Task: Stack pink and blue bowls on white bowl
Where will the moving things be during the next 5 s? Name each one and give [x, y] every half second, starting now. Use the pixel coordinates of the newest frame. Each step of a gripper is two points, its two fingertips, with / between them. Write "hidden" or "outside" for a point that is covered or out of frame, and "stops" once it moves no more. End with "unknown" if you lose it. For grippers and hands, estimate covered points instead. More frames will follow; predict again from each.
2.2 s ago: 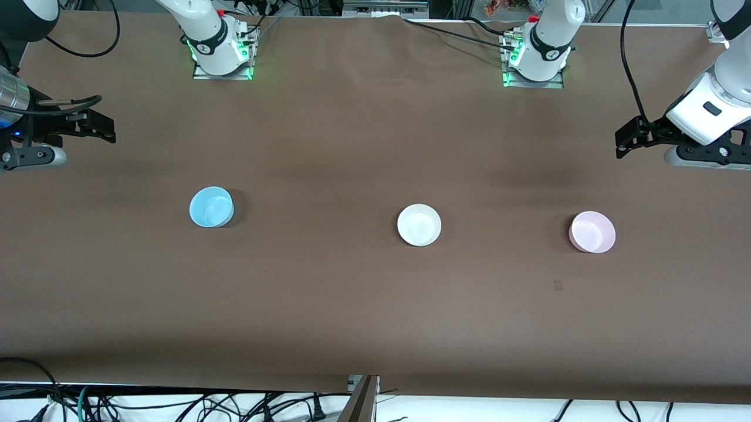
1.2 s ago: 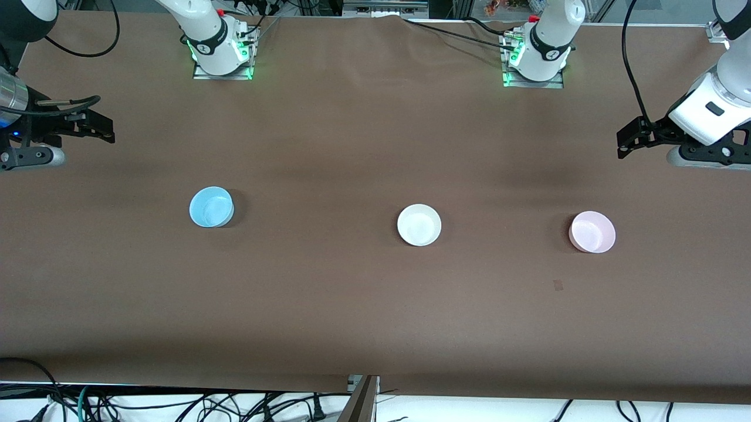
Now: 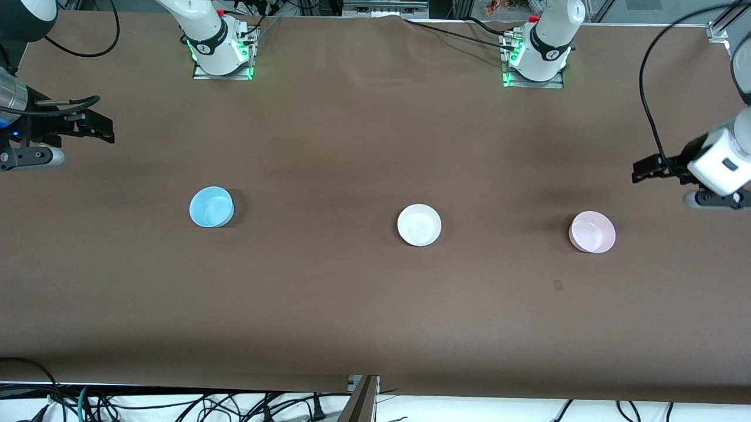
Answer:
pink bowl: [593, 232] [593, 232] [593, 232] [593, 232] [593, 232] [593, 232] [593, 229] [591, 223] [567, 210] [526, 199] [469, 199]
robot's left gripper: [635, 178]/[679, 179] [626, 222]/[662, 223] [613, 235]/[646, 240] [609, 237]/[641, 248] [599, 231]/[628, 244] [597, 233]/[619, 244] [607, 239]/[609, 240] [613, 233]/[614, 234] [589, 222]/[590, 223] [550, 212]/[551, 213] [485, 205]/[486, 205]
robot's right gripper: [62, 143]/[110, 139] [62, 143]/[110, 139] [63, 143]/[111, 139] [70, 157]/[116, 153] [97, 196]/[140, 192] [137, 218]/[173, 213] [156, 215]/[187, 214] [162, 211]/[191, 211] [166, 209]/[195, 210] [173, 208]/[200, 209] [176, 207]/[202, 208]

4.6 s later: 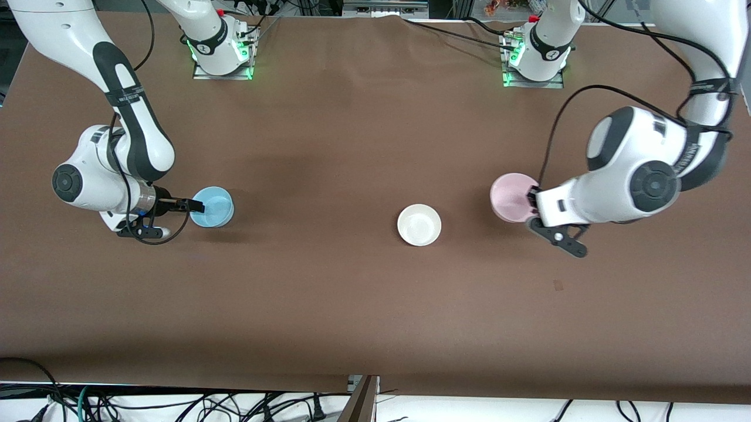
pink bowl: [514, 197] [457, 199] [440, 209] [423, 219] [419, 221] stops
blue bowl: [211, 206] [211, 206] [211, 208] [211, 211] [211, 214] [211, 217] [211, 221] [230, 220] [270, 218] [319, 216] [372, 216]
robot's left gripper: [533, 209]/[534, 209] [476, 208]/[477, 208] [442, 216]/[442, 217] [441, 224]/[441, 224] [439, 223]/[440, 223] [434, 225]/[435, 225] [435, 225]/[436, 225] [429, 224]/[441, 226] [434, 218]/[467, 226] [488, 195]/[530, 202] [543, 169]/[590, 173]
robot's right gripper: [174, 208]/[201, 209] [178, 207]/[202, 208] [189, 208]/[195, 208] [193, 209]/[194, 209] [185, 218]/[185, 218] [182, 223]/[183, 223] [189, 223]/[189, 223] [208, 220]/[208, 220] [246, 213]/[247, 213] [298, 213]/[299, 213] [355, 207]/[356, 207]

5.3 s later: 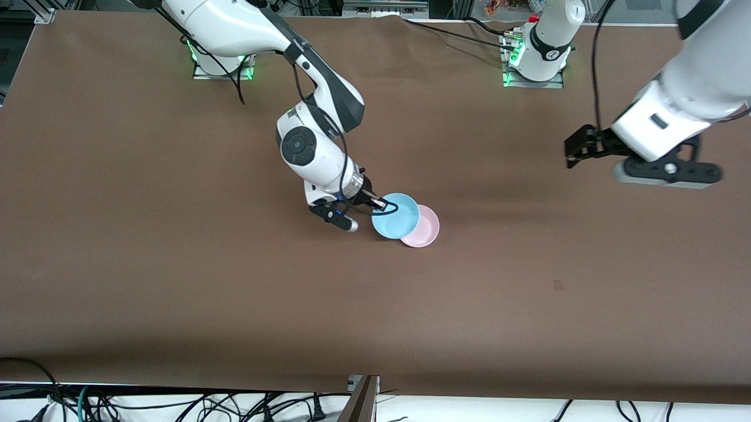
blue bowl: [395, 216] [408, 220] [421, 218] [420, 219] stops
robot's left gripper: [569, 163]/[618, 167] [637, 158]/[687, 157] [643, 159]/[692, 158] [634, 156]/[684, 156] [645, 156]/[695, 155] [648, 157]/[697, 155] [648, 157]/[697, 155] [643, 155]/[692, 153] [640, 153]/[689, 152] [637, 153]/[686, 152] [635, 159]/[685, 159]
robot's right gripper: [377, 207]/[378, 208] [391, 212]/[392, 212] [404, 209]/[405, 209] [402, 211]/[403, 211] [402, 210]/[403, 211] [393, 214]/[404, 219] [341, 217]/[373, 224] [241, 226]/[278, 222] [155, 221]/[196, 213] [97, 200]/[142, 194] [73, 165]/[121, 160]

